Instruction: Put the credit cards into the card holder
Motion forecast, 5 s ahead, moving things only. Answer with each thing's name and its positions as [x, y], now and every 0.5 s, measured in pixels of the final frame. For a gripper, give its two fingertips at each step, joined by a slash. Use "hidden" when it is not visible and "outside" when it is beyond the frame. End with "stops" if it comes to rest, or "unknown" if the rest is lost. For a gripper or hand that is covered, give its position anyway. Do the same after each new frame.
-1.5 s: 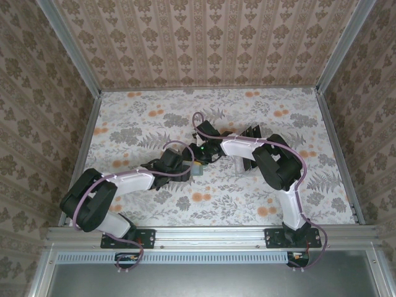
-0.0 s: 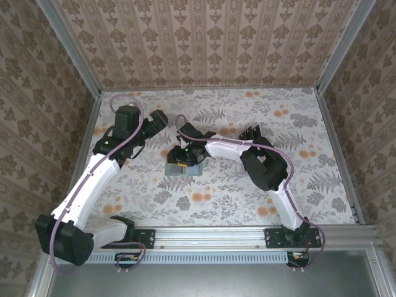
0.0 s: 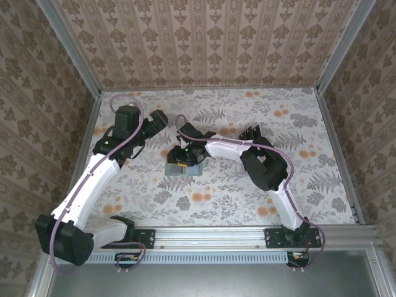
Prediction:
black credit card: hidden hidden hidden [246, 163] [246, 163] [246, 163] [246, 162] [247, 154] [242, 155] [220, 160] [189, 164]
robot's left gripper: [145, 131]/[163, 118] [162, 120]/[177, 104] [176, 114]/[192, 98] [178, 112]/[194, 95] [178, 111]/[194, 94] [179, 111]/[195, 94] [179, 110]/[195, 94] [180, 111]/[196, 94] [173, 135]/[191, 123] [152, 154]/[173, 147] [144, 160]/[165, 155]
robot's right gripper: [170, 163]/[179, 164] [206, 140]/[216, 142] [235, 153]/[245, 152] [242, 159]/[250, 158] [243, 159]/[252, 157] [244, 159]/[251, 157] [246, 158]/[249, 157] [246, 156]/[247, 156] [245, 152]/[246, 152] [226, 155]/[226, 155] [193, 161]/[194, 161]

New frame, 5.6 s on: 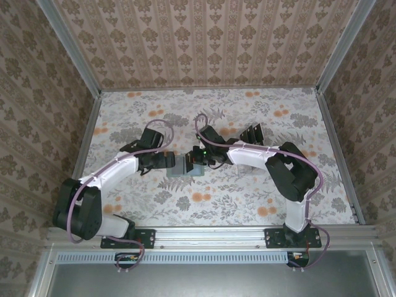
black credit card: [189, 163] [194, 162] [194, 162] [195, 162] [197, 159] [190, 156] [188, 158] [188, 160] [187, 162] [187, 164] [186, 166]
robot's left gripper: [148, 163]/[169, 161] [156, 161]/[177, 161] [157, 163]/[178, 165] [154, 164]/[175, 166] stops
robot's right gripper: [192, 159]/[192, 159] [197, 160]/[197, 160] [198, 161]/[198, 161] [199, 161]/[200, 161] [200, 157]/[201, 157] [192, 154]/[193, 154] [191, 156]/[192, 157] [191, 159]/[191, 159] [190, 162]/[191, 162] [190, 163]/[191, 163] [185, 164]/[185, 164]

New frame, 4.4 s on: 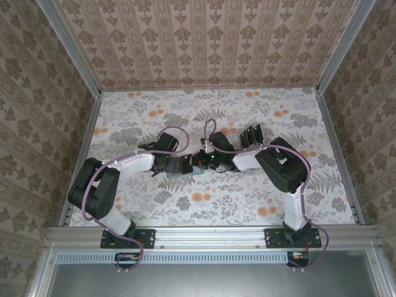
black credit card: [187, 164] [186, 165] [186, 167] [186, 168] [186, 168] [187, 168] [186, 168] [186, 168] [184, 168] [182, 169] [180, 170]
robot's left gripper: [153, 165]/[174, 167] [153, 165]/[174, 167] [146, 165]/[167, 164] [140, 170]/[161, 167] [142, 170]/[163, 166] [143, 170]/[164, 167] [145, 171]/[166, 168] stops
robot's right gripper: [190, 163]/[191, 163] [186, 164]/[186, 164] [182, 165]/[186, 166] [183, 165]/[193, 167] [185, 166]/[195, 167] [178, 166]/[187, 167] [189, 162]/[192, 162] [195, 163]/[196, 163] [192, 164]/[192, 164] [187, 166]/[187, 166] [189, 167]/[190, 167]

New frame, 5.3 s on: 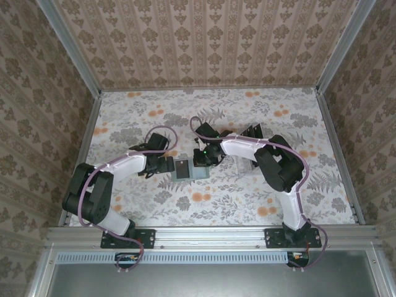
robot's left gripper: [147, 170]/[168, 167] [147, 170]/[168, 167] [147, 171]/[168, 168] [148, 172]/[169, 169] [148, 171]/[169, 169] [148, 172]/[169, 169] [148, 171]/[169, 169] [147, 165]/[168, 161] [152, 166]/[173, 163] [162, 172]/[182, 171] [166, 172]/[187, 172]
robot's right gripper: [196, 166]/[197, 166] [192, 166]/[193, 166] [188, 168]/[189, 168] [185, 168]/[186, 168] [189, 165]/[190, 165] [188, 168]/[188, 168] [187, 167]/[190, 167] [192, 160]/[199, 159] [192, 164]/[201, 163] [184, 163]/[194, 164] [182, 163]/[192, 165]

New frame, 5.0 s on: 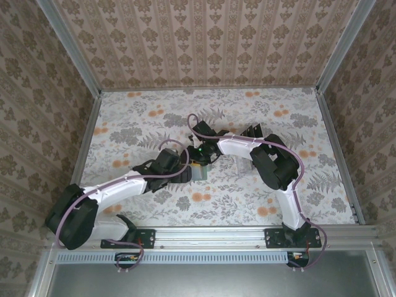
robot's left gripper: [166, 172]/[187, 172] [169, 171]/[190, 171] [168, 172]/[189, 173] [168, 172]/[188, 173] [168, 172]/[188, 173] [167, 172]/[188, 173] [160, 166]/[182, 165] [160, 169]/[181, 168] [165, 171]/[186, 171] stops
robot's right gripper: [182, 163]/[192, 165] [182, 163]/[191, 165] [184, 162]/[193, 163] [191, 159]/[200, 162] [188, 164]/[198, 166] [187, 165]/[196, 167] [184, 162]/[193, 165] [182, 164]/[191, 166] [181, 163]/[190, 166] [182, 162]/[191, 165] [188, 163]/[197, 166]

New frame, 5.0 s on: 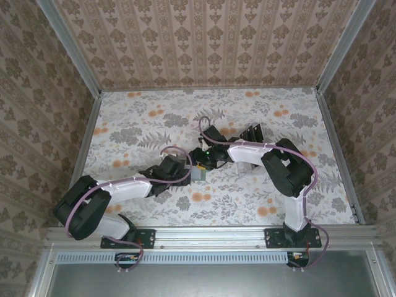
black credit card: [244, 138] [244, 138] [244, 138] [244, 138] [244, 138] [244, 138] [244, 140] [244, 140] [246, 139] [249, 135] [225, 147]
robot's left gripper: [165, 173]/[185, 174] [165, 173]/[185, 174] [163, 171]/[184, 171] [150, 166]/[171, 162] [150, 167]/[171, 163] [152, 167]/[173, 164] stops
robot's right gripper: [188, 163]/[197, 166] [187, 164]/[197, 167] [179, 159]/[189, 162] [169, 162]/[179, 164] [172, 159]/[182, 161] [222, 136]/[232, 137] [244, 138]/[249, 137] [243, 138]/[249, 137] [243, 138]/[246, 138] [244, 137]/[244, 137] [243, 129]/[243, 129]

